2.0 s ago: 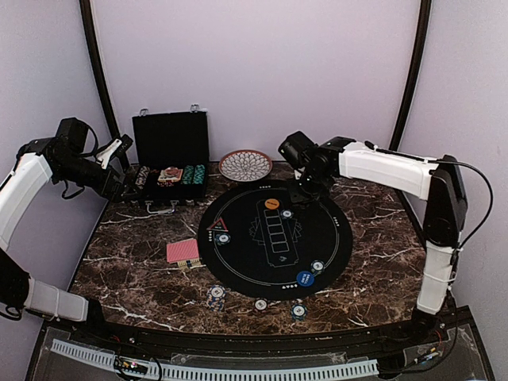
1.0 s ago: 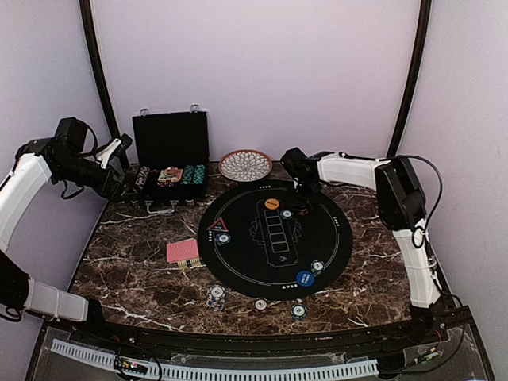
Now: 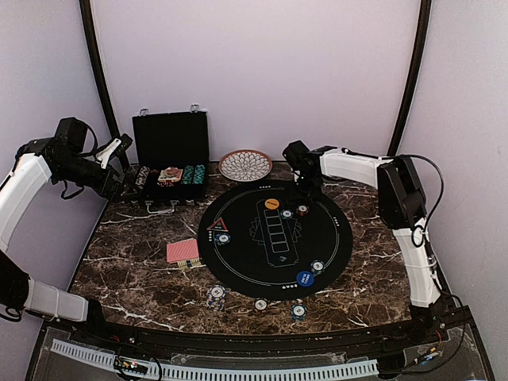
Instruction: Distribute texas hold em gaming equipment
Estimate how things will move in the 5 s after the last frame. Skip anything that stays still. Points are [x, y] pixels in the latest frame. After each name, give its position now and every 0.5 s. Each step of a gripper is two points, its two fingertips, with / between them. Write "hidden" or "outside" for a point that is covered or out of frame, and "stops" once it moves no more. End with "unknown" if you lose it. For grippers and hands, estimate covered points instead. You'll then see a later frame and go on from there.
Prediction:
red and black poker chips: [260, 304] [260, 304] [260, 304] hidden hidden hidden hidden hidden hidden hidden [228, 252]
right gripper: [289, 204]/[316, 202] [264, 223]/[290, 217] [246, 289]/[270, 287] [243, 306]/[269, 302] [247, 310]/[269, 305] [252, 309]/[267, 304] [253, 308]/[267, 302] [242, 281]/[255, 276] [231, 263]/[244, 259] [223, 256]/[236, 252] [220, 255]/[238, 250]

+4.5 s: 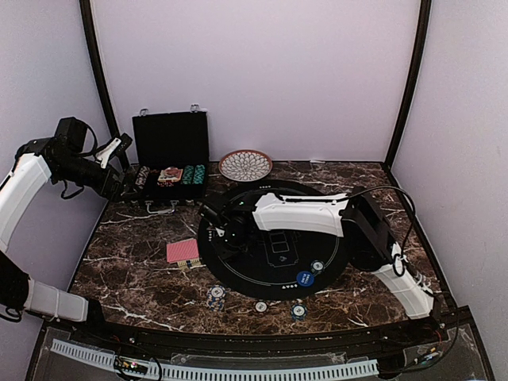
right gripper: [223, 256]/[236, 252] [220, 255]/[238, 250] [227, 270]/[247, 265] [236, 289]/[258, 284] [245, 308]/[269, 303] [252, 311]/[268, 305] [254, 311]/[268, 304] [261, 305]/[274, 299] [273, 297]/[286, 292] [280, 292]/[294, 287] [269, 289]/[287, 282]

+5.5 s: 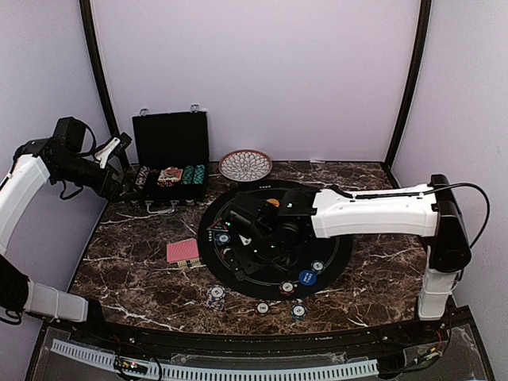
right gripper: [237, 277]/[261, 268] [212, 288]/[235, 281] [199, 294]/[222, 287] [200, 297]/[222, 291] [205, 298]/[222, 291] [210, 298]/[222, 291] [210, 295]/[222, 289] [210, 281]/[223, 275] [223, 265]/[236, 259] [229, 265]/[242, 260] [228, 268]/[241, 262]

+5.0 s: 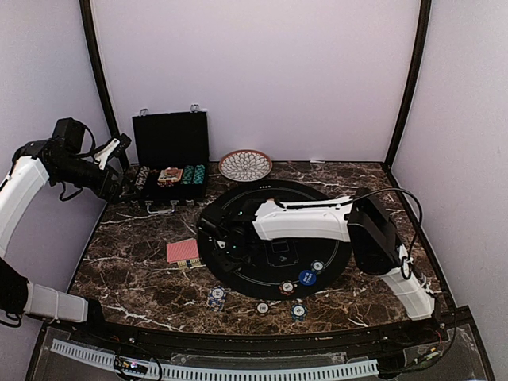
right gripper: [228, 268]/[240, 262] [226, 269]/[242, 262] [221, 262]/[241, 255] [207, 274]/[231, 267] [202, 295]/[225, 289] [201, 300]/[224, 294] [205, 301]/[224, 294] [209, 302]/[223, 296] stops

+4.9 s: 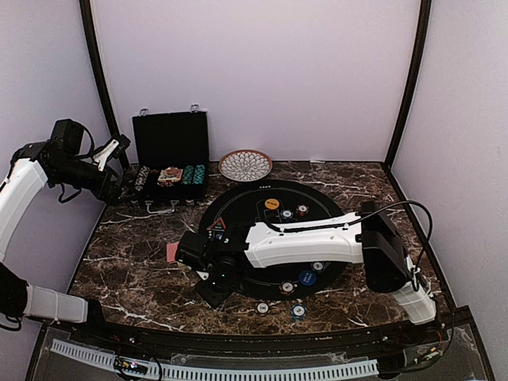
right gripper: [210, 302]/[223, 295] [210, 301]/[223, 294] [235, 265]/[248, 260] [261, 229]/[273, 225] [290, 219]/[303, 216] [311, 215]/[324, 212] [309, 217]/[324, 214] [296, 212]/[317, 210] [282, 208]/[309, 205] [207, 293]/[231, 288] [204, 305]/[227, 300]

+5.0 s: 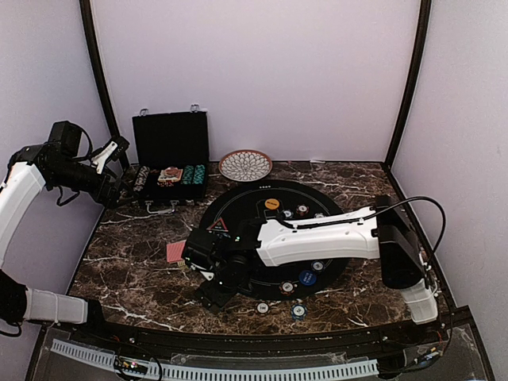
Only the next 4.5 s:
right gripper: [204, 306]/[227, 300] [205, 306]/[226, 300] [209, 305]/[225, 299] [212, 305]/[225, 298] [212, 305]/[225, 298] [211, 305]/[224, 298] [211, 303]/[224, 297] [218, 299]/[231, 293] [285, 268]/[298, 264] [331, 264]/[344, 261]

